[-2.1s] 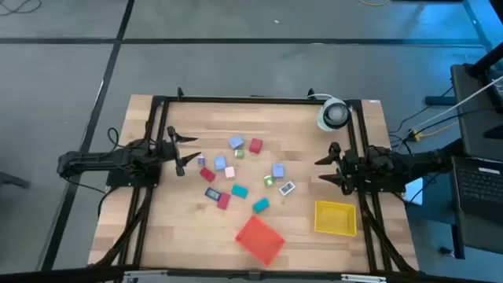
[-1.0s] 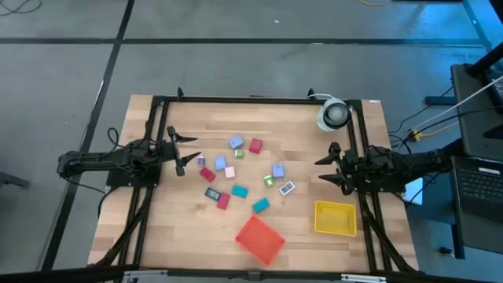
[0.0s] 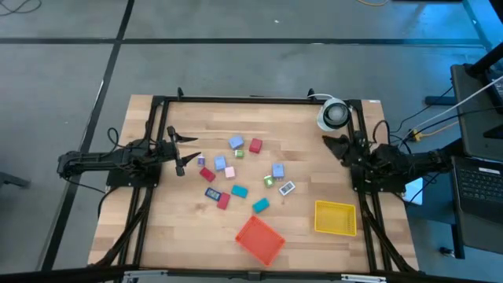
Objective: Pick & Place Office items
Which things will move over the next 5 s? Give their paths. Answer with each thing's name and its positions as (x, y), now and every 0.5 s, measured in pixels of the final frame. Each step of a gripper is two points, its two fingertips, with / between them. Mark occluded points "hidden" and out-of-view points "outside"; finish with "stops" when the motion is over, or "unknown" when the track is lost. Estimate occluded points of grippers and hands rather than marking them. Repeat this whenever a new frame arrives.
robot's left gripper: (199, 140)/(202, 152) (197, 136)/(201, 149) (197, 144)/(199, 158) (179, 144)/(178, 160) (193, 119)/(196, 134) (225, 116)/(229, 131) (243, 150)/(244, 160) (249, 182)/(247, 188) (227, 158)/(226, 166) (229, 148)/(229, 161) (223, 154)/(223, 167)
robot's right gripper: (324, 139)/(323, 136) (330, 129)/(325, 132) (328, 127)/(325, 130) (331, 125)/(327, 127) (314, 112)/(319, 109) (297, 85)/(308, 79) (305, 86)/(316, 79) (297, 78)/(308, 70) (293, 97)/(302, 90) stops

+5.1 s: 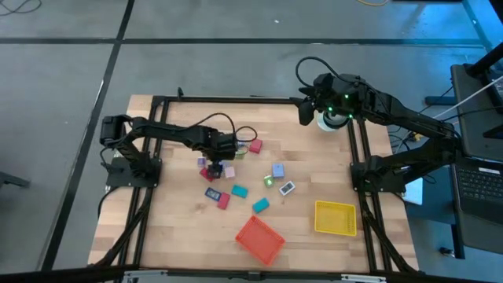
light blue sharpener 1: (220, 163) hidden hidden hidden hidden hidden (251, 176) hidden hidden hidden hidden
red plastic basket: (260, 241) (260, 241) (260, 241) (260, 241) (260, 241) (260, 241) (260, 241) (260, 241) (260, 241) (259, 236) (258, 227)
robot's left gripper: (221, 155)/(220, 168) (229, 158)/(220, 168) (224, 160)/(214, 168) (227, 159)/(216, 167) (224, 159)/(216, 167) (226, 158)/(224, 162) (255, 160)/(253, 165) (263, 205)/(259, 210) (265, 231)/(262, 237) (260, 230)/(257, 234) (265, 217)/(256, 231)
robot's right gripper: (290, 98)/(299, 90) (289, 100)/(298, 91) (288, 100)/(296, 91) (286, 102)/(294, 94) (284, 101)/(292, 92) (283, 96)/(291, 88) (284, 93)/(292, 84) (285, 90)/(293, 81) (285, 96)/(292, 87) (284, 103)/(291, 93) (284, 101)/(291, 92)

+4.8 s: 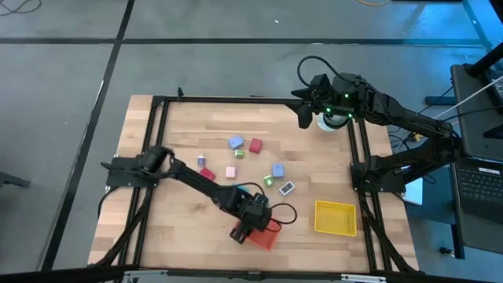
robot's left gripper: (261, 219)/(254, 230) (268, 185)/(263, 200) (238, 147)/(232, 159) (244, 167)/(235, 174) (237, 154)/(227, 164) (242, 127)/(234, 139) (242, 132)/(241, 145) (244, 151)/(240, 164) (244, 144)/(241, 157) (241, 142)/(240, 154) (241, 153)/(240, 159)
robot's right gripper: (284, 102)/(291, 93) (283, 97)/(290, 87) (284, 97)/(290, 87) (283, 91)/(289, 81) (284, 86)/(290, 78) (285, 82)/(292, 75) stops

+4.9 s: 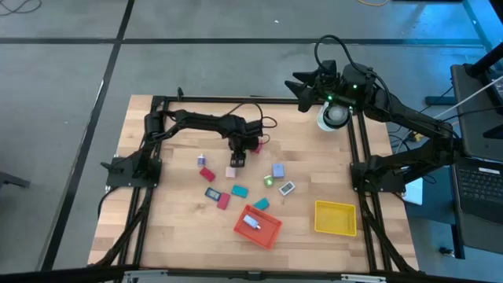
green sharpener 1: hidden hidden hidden (261, 191) (260, 209) (260, 219) stops
teal eraser: (261, 204) (261, 204) (261, 204) (261, 204) hidden hidden hidden (270, 197) stops
robot's left gripper: (240, 152)/(240, 160) (242, 155)/(241, 160) (255, 151)/(254, 158) (266, 192)/(262, 198) (263, 218)/(258, 224) (261, 215)/(256, 223) (270, 205)/(263, 216) (262, 134)/(261, 148) (242, 100)/(246, 114) (230, 97)/(233, 109) (229, 100)/(231, 112)
robot's right gripper: (285, 82)/(293, 74) (286, 80)/(294, 72) (285, 81)/(293, 73) (285, 83)/(292, 75) (284, 85)/(291, 76) (284, 85)/(291, 76) (284, 84)/(291, 74) (288, 100)/(296, 91) (282, 158)/(290, 149) (272, 178)/(284, 174) (262, 182)/(274, 179)

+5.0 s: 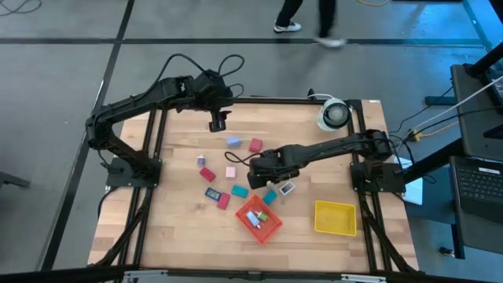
green sharpener 2: (269, 181) (269, 181) (269, 181) (269, 181) hidden hidden hidden hidden hidden hidden (264, 227)
robot's left gripper: (229, 100)/(231, 112) (228, 102)/(229, 114) (228, 102)/(229, 113) (228, 102)/(229, 114) (228, 104)/(228, 115) (227, 103)/(228, 114) (222, 94)/(224, 105) (214, 85)/(217, 96) stops
robot's right gripper: (262, 182)/(274, 179) (266, 181)/(278, 177) (263, 181)/(274, 178) (263, 179)/(274, 175) (265, 187)/(277, 184) (269, 184)/(274, 183) (247, 161)/(253, 160) (240, 195)/(244, 191) (260, 226)/(265, 222) (266, 233)/(273, 226) (260, 225)/(270, 216)

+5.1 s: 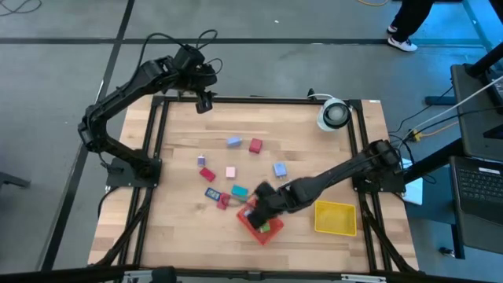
light blue sharpener 2: (280, 169) (280, 169) (280, 169) hidden (279, 169) (277, 169) (277, 169) (277, 170) (277, 165) (274, 176) (267, 205)
robot's left gripper: (214, 83)/(217, 94) (214, 87)/(217, 97) (215, 100)/(217, 110) (216, 98)/(217, 108) (216, 98)/(217, 108) (214, 100)/(216, 110) (214, 100)/(216, 110) (212, 97)/(214, 107) stops
robot's right gripper: (251, 211)/(261, 203) (258, 152)/(267, 150) (278, 169)/(292, 163) (275, 186)/(289, 178) (267, 170)/(283, 166) (272, 171)/(288, 168) (271, 174)/(286, 171) (273, 174)/(283, 172) (274, 170)/(283, 168) (260, 168)/(269, 166) (258, 218)/(268, 215)

